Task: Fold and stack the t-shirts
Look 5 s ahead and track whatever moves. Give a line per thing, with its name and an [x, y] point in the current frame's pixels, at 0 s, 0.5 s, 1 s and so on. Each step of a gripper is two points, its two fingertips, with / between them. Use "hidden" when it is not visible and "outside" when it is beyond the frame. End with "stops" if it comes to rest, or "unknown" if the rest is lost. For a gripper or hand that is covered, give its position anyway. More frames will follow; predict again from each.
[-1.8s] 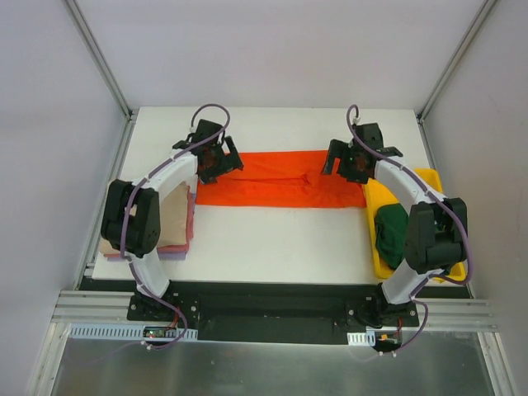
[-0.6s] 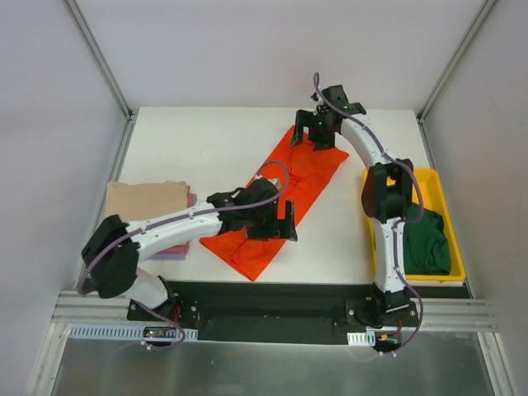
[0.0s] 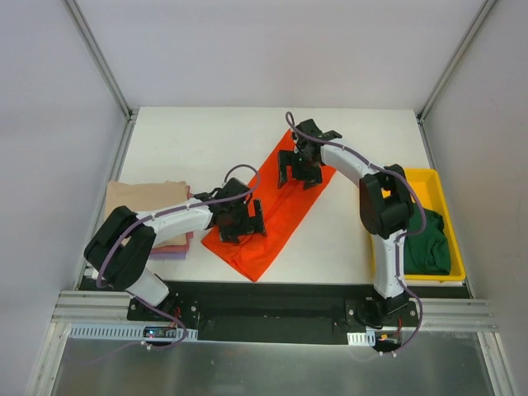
orange t-shirt: [274, 205] [280, 202] [280, 202] [280, 202] [281, 202] [284, 202] [287, 202] [289, 202] [290, 197] [290, 194] [290, 192]
robot's left gripper: [240, 241]/[267, 235] [263, 251]/[289, 247] [233, 248]/[259, 242] [227, 264]/[239, 261] [232, 264]/[234, 263] [232, 263]/[233, 262] [222, 261]/[223, 261] [233, 229]/[234, 228] [252, 193]/[253, 192] [256, 184]/[256, 184] [256, 185]/[257, 185]
robot's right gripper: [280, 187]/[304, 188] [288, 170]/[310, 172] [299, 198]/[324, 188] [282, 285]/[300, 265] [283, 286]/[293, 271] [290, 278]/[291, 277] [279, 292]/[279, 292] [292, 259]/[293, 259] [311, 224]/[311, 224] [312, 211]/[312, 211] [312, 208]/[312, 208]

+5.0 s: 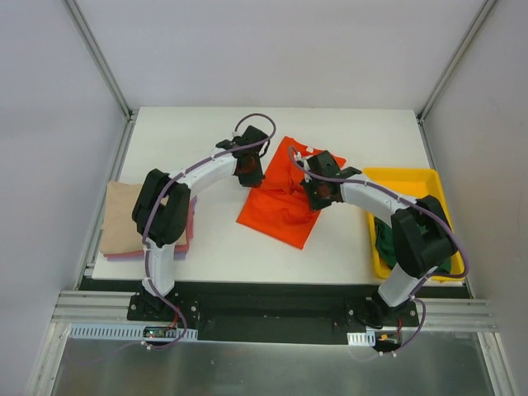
orange t-shirt: [290, 192] [290, 192] [290, 192] [292, 191] [293, 191] [289, 200] [266, 226] [247, 245] [251, 241] [257, 237] [264, 232]
robot's left gripper: [256, 185]/[258, 185] [237, 182]/[264, 177] [228, 219]/[249, 214] [243, 221]/[247, 220] [245, 220]/[245, 220] [238, 222]/[238, 222] [209, 225]/[209, 225] [197, 219]/[198, 219] [221, 206]/[222, 206] [246, 197]/[247, 197] [255, 196]/[256, 196]
robot's right gripper: [312, 208]/[313, 208] [306, 198]/[331, 191] [287, 250]/[307, 233] [287, 255]/[305, 235] [291, 254]/[301, 242] [290, 255]/[291, 254] [253, 282]/[253, 282] [236, 285]/[236, 285] [267, 264]/[267, 264] [288, 249]/[288, 249] [303, 241]/[303, 240]

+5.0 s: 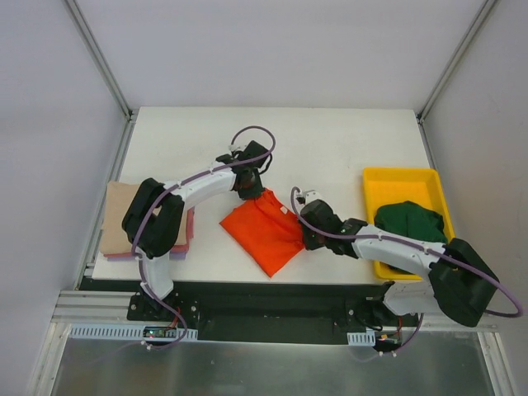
orange t-shirt: [265, 232] [265, 232] [262, 228] [264, 223] [268, 225] [266, 232] [264, 233] [269, 230] [280, 219] [284, 219] [288, 219]
robot's left gripper: [255, 197]/[256, 196] [231, 194]/[259, 188] [235, 205]/[261, 209] [236, 196]/[262, 198] [220, 219]/[247, 217] [209, 229]/[237, 224] [214, 233]/[230, 230] [239, 222]/[240, 221] [241, 200]/[259, 200] [236, 217]/[255, 215] [259, 219]/[263, 218]
robot's right gripper: [304, 240]/[305, 239] [299, 230]/[325, 223] [275, 248]/[297, 239] [276, 229]/[299, 225] [280, 213]/[302, 210] [296, 214]/[319, 207] [305, 228]/[328, 222] [306, 228]/[329, 222] [311, 229]/[334, 223] [313, 234]/[336, 228] [316, 232]/[339, 226]

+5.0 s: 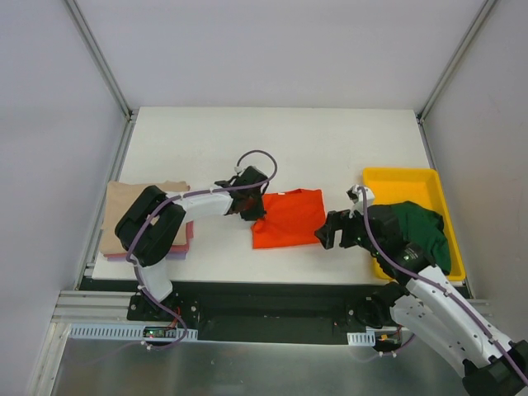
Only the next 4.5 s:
orange t-shirt: [288, 219] [257, 216] [218, 212] [193, 205] [172, 197] [161, 204] [155, 203] [144, 205] stops
robot's left gripper: [261, 218]/[262, 218] [230, 209]/[231, 209] [193, 199]/[194, 200] [165, 185]/[167, 185] [151, 182]/[152, 182] [130, 197]/[131, 197] [121, 195]/[122, 195] [111, 198]/[112, 198] [81, 170]/[117, 171] [174, 178]/[201, 177]
robot's right gripper: [316, 232]/[340, 226] [318, 234]/[342, 228] [317, 239]/[341, 232] [318, 240]/[341, 233] [318, 241]/[342, 234] [319, 241]/[343, 235] [319, 241]/[343, 235] [319, 241]/[343, 234] [321, 239]/[345, 234] [325, 234]/[350, 230]

